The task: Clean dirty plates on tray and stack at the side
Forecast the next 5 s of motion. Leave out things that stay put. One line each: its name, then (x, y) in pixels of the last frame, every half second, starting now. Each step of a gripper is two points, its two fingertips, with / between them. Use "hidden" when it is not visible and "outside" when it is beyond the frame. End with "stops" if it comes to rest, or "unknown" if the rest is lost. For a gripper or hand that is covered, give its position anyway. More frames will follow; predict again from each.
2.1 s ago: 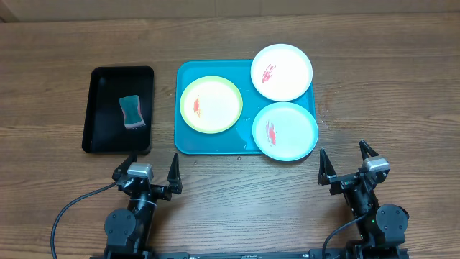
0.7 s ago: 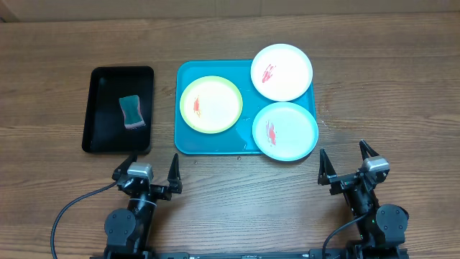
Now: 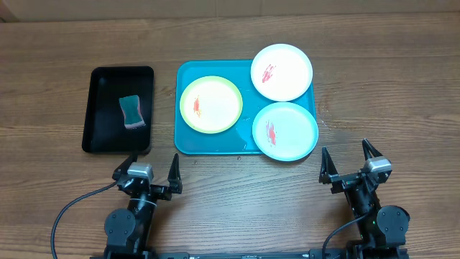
robot's left gripper: (138, 151)/(176, 155) (139, 149)/(178, 158) (125, 123)/(170, 131) (129, 85)/(174, 90) (130, 108)/(163, 101) (129, 109)/(154, 102) (123, 106)/(158, 99) (126, 100)/(157, 93) (134, 112)/(153, 108) (124, 108)/(143, 102) (115, 106)/(134, 99)
robot's right gripper: (325, 148)/(363, 140) (328, 149)/(369, 135) (330, 123)/(373, 107) (313, 81)/(347, 78) (267, 89)/(296, 90) (245, 95)/(260, 96) (241, 101)/(253, 103) (237, 108)/(242, 109) (241, 108)/(242, 108) stops

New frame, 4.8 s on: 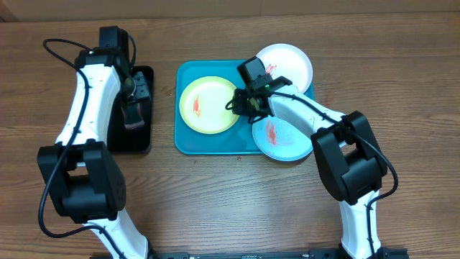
green and pink sponge: (132, 112) (132, 111) (132, 110) (132, 108) (132, 108) (137, 107) (161, 94) (198, 97) (212, 109) (217, 114) (209, 111)
robot's left gripper: (122, 104)/(142, 99) (120, 114)/(136, 109) (126, 123)/(140, 119) (124, 113)/(138, 109) (126, 107)/(136, 105) (137, 111)/(137, 111) (160, 81)/(160, 81) (197, 97)/(197, 97) (209, 111)/(209, 111) (207, 113)/(207, 113) (193, 103)/(193, 103)

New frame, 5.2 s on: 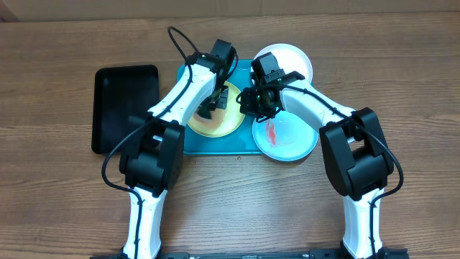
green and pink sponge: (206, 110) (206, 104) (211, 102) (222, 104) (207, 120) (208, 105) (200, 94) stops
yellow plate: (215, 109) (214, 109) (214, 109) (214, 109) (213, 113) (218, 104) (259, 80) (273, 74) (272, 73) (269, 72) (283, 79)
robot's left gripper: (209, 106)/(209, 106) (220, 98)/(220, 98) (202, 119)/(202, 119) (232, 104)/(232, 104) (193, 122)/(193, 122) (209, 99)/(209, 99) (199, 90)/(199, 90) stops
robot's right gripper: (244, 111)/(244, 111) (244, 111)/(244, 111) (244, 112)/(244, 112) (244, 112)/(244, 112) (243, 113)/(243, 113) (251, 108)/(251, 108) (295, 82)/(296, 82) (301, 87)/(301, 87) (303, 90)/(303, 90) (302, 93)/(302, 93) (319, 89)/(319, 89)

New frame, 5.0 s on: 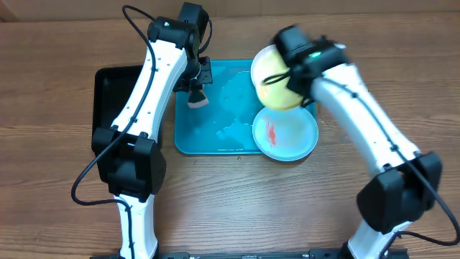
green and pink sponge: (197, 92) (195, 91) (195, 89) (195, 88) (195, 87) (195, 87) (195, 87) (195, 86) (200, 89) (207, 102) (216, 117)
yellow plate: (285, 79) (368, 76) (364, 109) stops
light blue plate: (285, 131) (285, 131) (285, 131) (285, 131) (285, 131) (282, 130) (263, 125) (245, 120) (231, 116) (226, 116) (226, 117)
robot's left gripper: (196, 88)/(196, 88) (193, 87)/(193, 87) (193, 85)/(194, 85) (193, 84)/(193, 84) (193, 82)/(193, 82) (193, 82)/(193, 82) (192, 82)/(193, 82) (192, 82)/(192, 82) (196, 84)/(196, 84) (209, 104)/(209, 104) (219, 121)/(219, 121)
robot's right gripper: (323, 88)/(323, 88) (392, 102)/(392, 102) (382, 131)/(386, 136) (363, 108)/(375, 119) (319, 127)/(330, 132) (316, 134)/(322, 136) (319, 138)/(319, 138) (276, 127)/(276, 127) (258, 125)/(259, 125) stops

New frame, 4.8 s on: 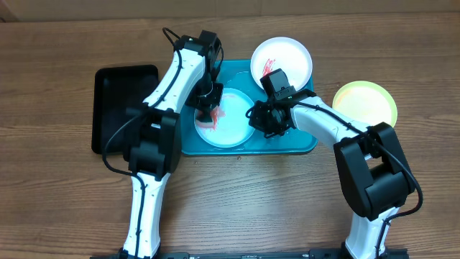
green and pink sponge: (207, 114) (229, 123) (211, 110) (220, 122) (227, 108) (231, 113) (224, 101) (214, 116) (222, 102) (218, 117) (216, 107)
light blue plate: (225, 117) (226, 116) (224, 114) (224, 116) (229, 106) (226, 113) stops
robot's left gripper: (208, 113)/(208, 113) (229, 120)/(229, 120) (203, 107)/(203, 107) (223, 124)/(223, 124) (217, 101)/(218, 101) (237, 112)/(237, 112) (221, 97)/(221, 97) (219, 115)/(219, 115) (220, 98)/(220, 98) (221, 115)/(221, 115) (210, 104)/(210, 104)

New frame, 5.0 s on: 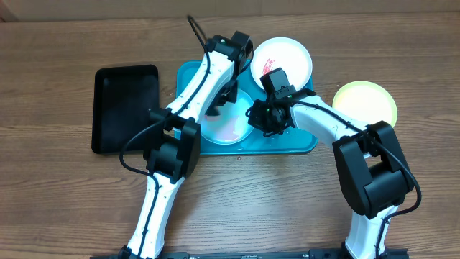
green and pink sponge: (216, 107) (216, 114) (215, 121) (213, 110) (204, 76) stops
light blue plate: (225, 115) (224, 116) (224, 117) (227, 116) (245, 117) (273, 96) (283, 76) (281, 71) (282, 88) (359, 84) (364, 102)
robot's left gripper: (210, 104)/(210, 104) (213, 110)/(214, 110) (212, 122)/(213, 122) (214, 104)/(214, 104) (205, 72)/(205, 72) stops
robot's right gripper: (254, 124)/(254, 124) (254, 124)/(254, 124) (253, 125)/(253, 125) (254, 127)/(254, 127) (280, 119)/(280, 119) (314, 104)/(314, 104) (321, 89)/(321, 89) (317, 87)/(317, 87) (316, 104)/(316, 104) (390, 106)/(390, 106) (383, 124)/(392, 133)

